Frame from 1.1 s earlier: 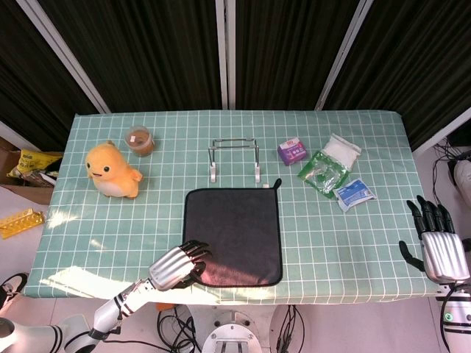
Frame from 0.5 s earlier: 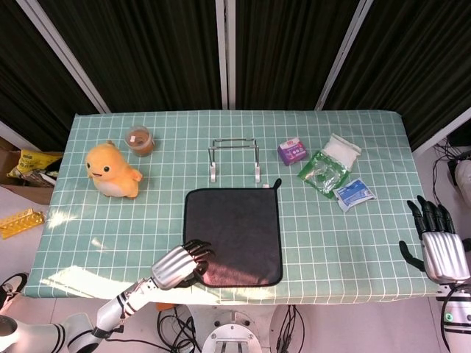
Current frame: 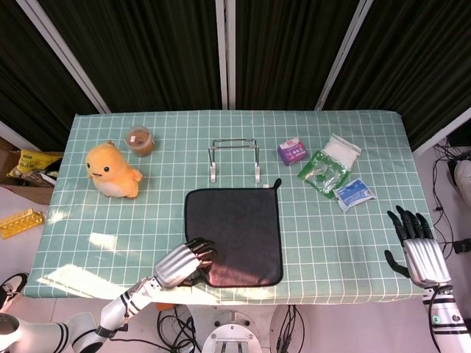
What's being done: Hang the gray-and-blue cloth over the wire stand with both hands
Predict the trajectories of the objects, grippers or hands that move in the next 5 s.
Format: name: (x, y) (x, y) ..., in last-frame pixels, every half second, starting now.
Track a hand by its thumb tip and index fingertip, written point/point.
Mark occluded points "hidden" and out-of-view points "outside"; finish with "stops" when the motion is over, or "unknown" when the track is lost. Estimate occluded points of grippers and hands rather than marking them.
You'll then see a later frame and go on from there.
gray-and-blue cloth: (233, 237) (237, 234) (242, 229) (245, 226) (246, 225) (247, 224) (246, 223) (245, 219) (242, 210) (236, 197) (238, 168)
left robot hand: (203, 277)/(208, 272) (212, 265)/(217, 260) (224, 245)/(227, 241) (232, 234)/(235, 229) (232, 227)/(235, 221) (232, 225)/(235, 220) (230, 224)/(233, 219) (224, 223)/(227, 217) (213, 211)/(216, 202) (202, 190)/(206, 178) (203, 154)/(207, 138)
right robot hand: (386, 251)/(389, 211) (347, 264)/(338, 227) (308, 277)/(292, 239) (287, 283)/(272, 244) (274, 281)/(263, 244) (275, 277)/(267, 257) (280, 275)/(274, 261) (285, 262)/(282, 251) (287, 230)/(283, 219) (283, 194)/(277, 181) (277, 148)/(272, 132)

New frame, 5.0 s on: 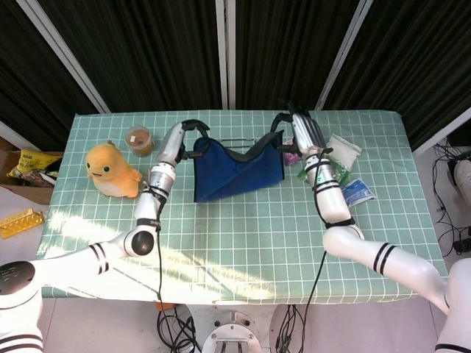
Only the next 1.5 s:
gray-and-blue cloth: (238, 168) (236, 152) (237, 166) (237, 166)
left robot hand: (203, 154)/(207, 138) (190, 126)/(193, 110) (185, 111)/(165, 85) (188, 160)/(186, 112)
right robot hand: (277, 148)/(272, 132) (272, 124)/(274, 107) (252, 123)/(270, 88) (296, 172)/(298, 124)

